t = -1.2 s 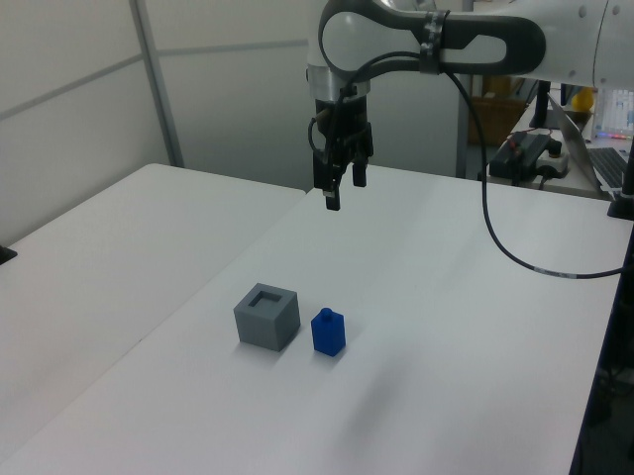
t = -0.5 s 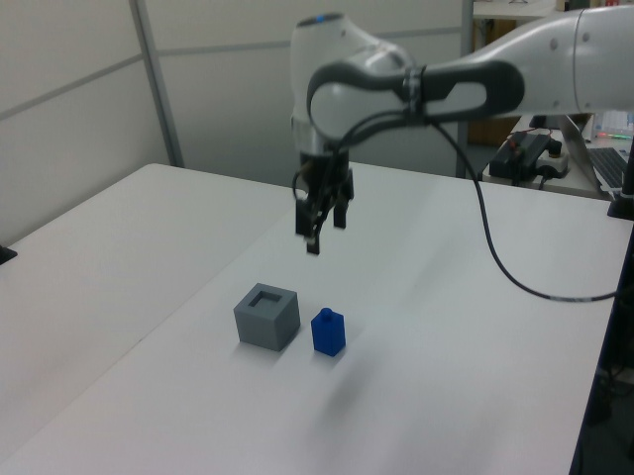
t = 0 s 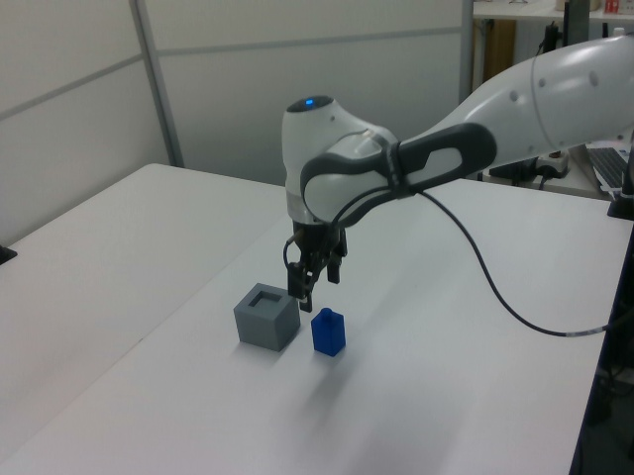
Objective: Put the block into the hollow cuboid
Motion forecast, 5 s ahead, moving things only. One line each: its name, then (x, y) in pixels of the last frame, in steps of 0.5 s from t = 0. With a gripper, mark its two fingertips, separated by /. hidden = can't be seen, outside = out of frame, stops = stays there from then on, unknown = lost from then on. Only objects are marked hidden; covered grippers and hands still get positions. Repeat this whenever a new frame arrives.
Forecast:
blue block: (328, 332) (328, 332) (326, 330) (314, 310) (299, 268) (280, 274) (267, 285) (261, 289) (258, 291) (258, 292) (263, 293)
gripper: (332, 284)/(306, 310) (339, 307)/(316, 336) (337, 316)/(321, 337) (324, 295)/(311, 311) (310, 254)/(295, 267) (290, 260)/(275, 273) (277, 273)/(262, 287) (271, 273)/(256, 286) (268, 275)/(253, 289) (268, 276)/(253, 290) (273, 278)/(258, 292)

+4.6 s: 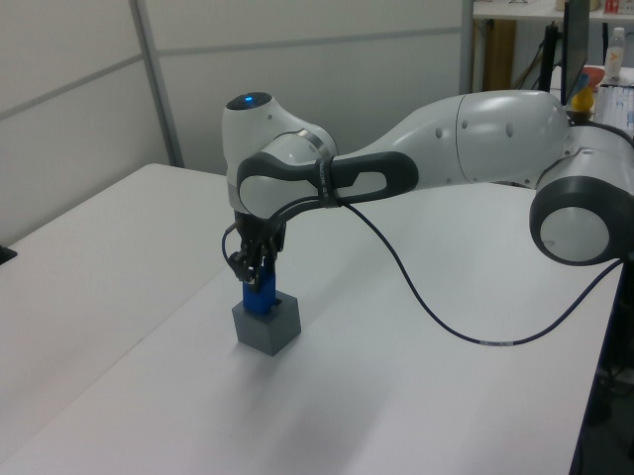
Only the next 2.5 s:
gripper: (269, 276)/(254, 290) (273, 278)/(258, 292) (273, 278)/(258, 292) (280, 276)/(258, 298) (283, 270)/(256, 296) (298, 240)/(270, 266)

